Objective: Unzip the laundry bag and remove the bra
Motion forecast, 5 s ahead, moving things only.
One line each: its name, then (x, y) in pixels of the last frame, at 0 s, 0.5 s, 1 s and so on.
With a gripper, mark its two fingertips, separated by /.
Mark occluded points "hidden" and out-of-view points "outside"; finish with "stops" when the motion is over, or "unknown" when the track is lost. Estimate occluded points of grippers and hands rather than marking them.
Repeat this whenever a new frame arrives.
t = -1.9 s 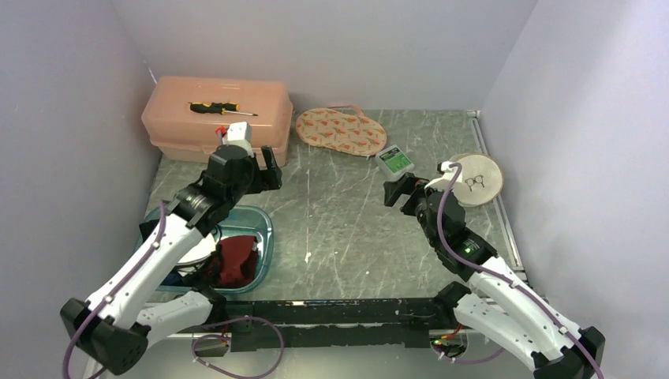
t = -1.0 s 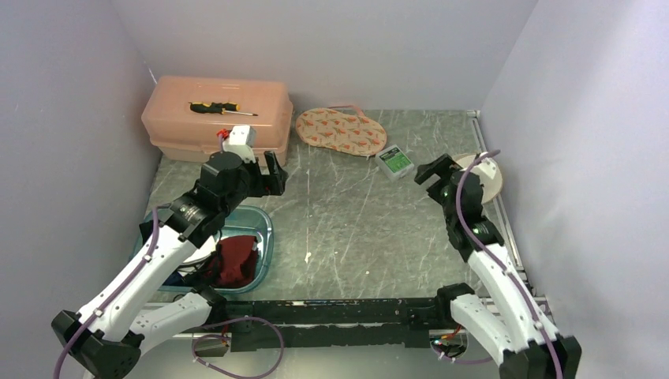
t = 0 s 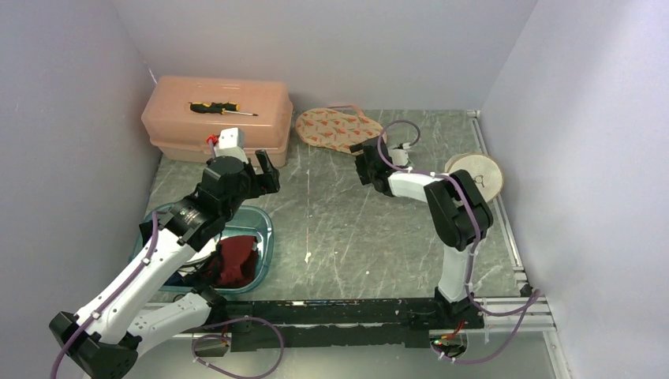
peach patterned laundry bag: (341, 131) (340, 130) (340, 130) (343, 134) (366, 161) (375, 209) (368, 219) (367, 218) (366, 219) (362, 219) (354, 216)
robot's left gripper: (247, 176)/(277, 171) (248, 176)/(278, 171) (249, 177)/(279, 172) (252, 178)/(281, 174) (255, 181)/(285, 178) (305, 233)/(329, 238) (314, 243)/(340, 247) (309, 244)/(334, 248) (305, 249)/(330, 253) (318, 249)/(344, 254) (340, 252)/(360, 244)
robot's right gripper: (351, 147)/(358, 168) (353, 142)/(357, 162) (355, 146)/(359, 160) (356, 150)/(356, 150) (382, 141)/(382, 142) (393, 216)/(394, 217) (380, 230)/(401, 244) (406, 204)/(429, 219) (401, 208)/(417, 220) (390, 229)/(399, 239) (383, 233)/(387, 238)

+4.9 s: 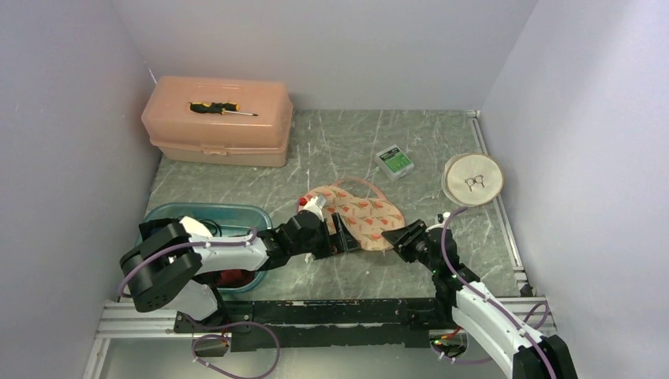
peach patterned laundry bag: (354, 217) (351, 214) (351, 217) (350, 215) (350, 215) (350, 216) (349, 216) (347, 216) (348, 217) (349, 215) (336, 204)
robot's left gripper: (339, 250)/(360, 244) (336, 253)/(351, 236) (327, 226)/(355, 233) (328, 238)/(343, 264) (331, 231)/(344, 259) (326, 246)/(345, 239) (347, 256)/(357, 234) (347, 249)/(353, 226) (349, 236)/(352, 226) (346, 228)/(346, 227) (343, 198)/(343, 198)
robot's right gripper: (383, 233)/(388, 240) (384, 229)/(385, 232) (383, 233)/(385, 236) (386, 228)/(387, 231) (385, 231)/(387, 234) (386, 229)/(390, 233) (384, 232)/(385, 234) (382, 232)/(384, 234) (380, 236)/(385, 241) (381, 229)/(398, 238) (387, 219)/(404, 225)

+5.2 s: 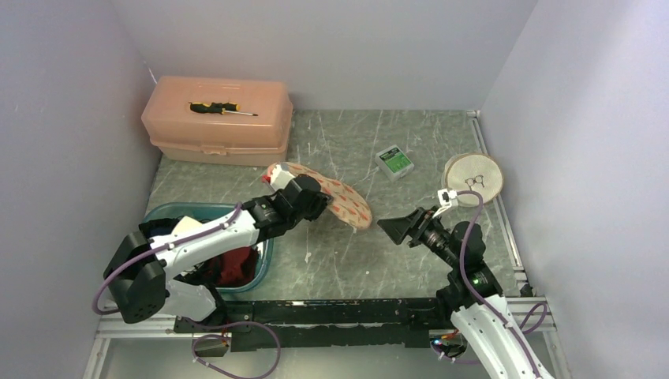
peach patterned laundry bag: (324, 195) (317, 187) (311, 184) (315, 185) (316, 185) (316, 183) (317, 182) (317, 182) (317, 181) (324, 182) (334, 183)
robot's left gripper: (330, 198)/(330, 197) (319, 190)/(320, 190) (311, 189)/(311, 188) (316, 188)/(316, 188) (317, 186)/(317, 185) (316, 182)/(316, 181) (315, 182)/(315, 181) (314, 181)/(315, 180) (315, 181)/(315, 180) (316, 181)/(316, 180) (327, 184)/(327, 183)
robot's right gripper: (379, 221)/(393, 219) (363, 224)/(374, 220) (349, 224)/(361, 216) (341, 228)/(351, 220) (341, 224)/(349, 219) (339, 215)/(347, 209) (337, 210)/(343, 206) (339, 207)/(342, 206) (342, 207)/(343, 206) (342, 209)/(343, 208) (357, 214)/(357, 214)

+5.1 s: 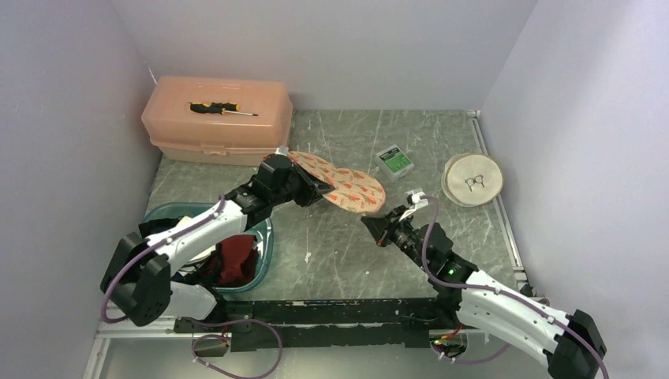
peach patterned laundry bag: (337, 183) (347, 192) (352, 198) (347, 201) (341, 203) (339, 204) (337, 204) (337, 204) (337, 202) (343, 200) (356, 199)
robot's left gripper: (332, 188)/(332, 188) (340, 198)/(340, 197) (337, 204)/(343, 201) (324, 214)/(342, 205) (325, 257)/(346, 245) (335, 251)/(354, 236) (342, 256)/(354, 241) (342, 244)/(343, 243) (337, 243)/(337, 243) (333, 237)/(333, 237) (331, 228)/(331, 228)
robot's right gripper: (363, 217)/(363, 216) (382, 229)/(382, 229) (380, 239)/(380, 239) (376, 239)/(377, 239) (370, 241)/(370, 241) (360, 249)/(360, 249) (355, 248)/(355, 248) (357, 248)/(357, 248) (364, 245)/(364, 245) (372, 235)/(372, 235) (367, 239)/(367, 239)

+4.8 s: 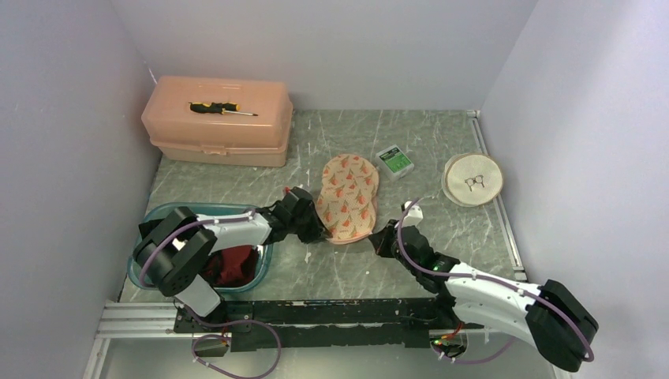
peach patterned laundry bag: (348, 199) (366, 200) (363, 202) (364, 206) (363, 208) (362, 211) (358, 212) (364, 215) (368, 217) stops
robot's left gripper: (330, 235)/(330, 235) (328, 222)/(336, 219) (319, 251)/(337, 237) (336, 255)/(351, 237) (341, 245)/(346, 239) (337, 240)/(337, 240) (324, 235)/(324, 235) (322, 227)/(322, 227) (304, 242)/(322, 229) (330, 251)/(347, 237) (341, 243)/(348, 237)
robot's right gripper: (371, 235)/(371, 235) (368, 242)/(368, 242) (364, 246)/(364, 246) (356, 248)/(356, 248) (356, 253)/(356, 253) (364, 253)/(364, 253) (368, 243)/(368, 243) (365, 247)/(365, 247) (366, 247)/(366, 247) (357, 250)/(358, 250) (356, 250)/(356, 250)

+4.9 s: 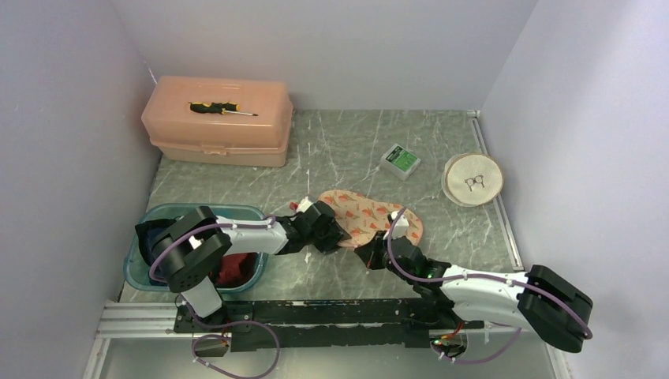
peach patterned laundry bag: (369, 220) (370, 221) (362, 221) (353, 215) (356, 209) (353, 205) (349, 204) (348, 204) (348, 205) (357, 203) (365, 201)
robot's left gripper: (341, 244)/(349, 236) (345, 238)/(346, 238) (336, 234)/(336, 234) (321, 225)/(321, 224) (318, 213)/(335, 205) (318, 239)/(338, 228) (339, 245)/(355, 231) (348, 238)/(349, 237) (344, 236)/(344, 236) (338, 227)/(338, 227) (331, 221)/(348, 216)
robot's right gripper: (356, 249)/(356, 249) (361, 250)/(361, 250) (368, 254)/(368, 254) (376, 254)/(376, 254) (370, 251)/(370, 251) (363, 248)/(363, 248) (356, 250)/(356, 250) (356, 250)/(356, 250) (369, 251)/(369, 251) (367, 250)/(367, 250) (359, 253)/(359, 253)

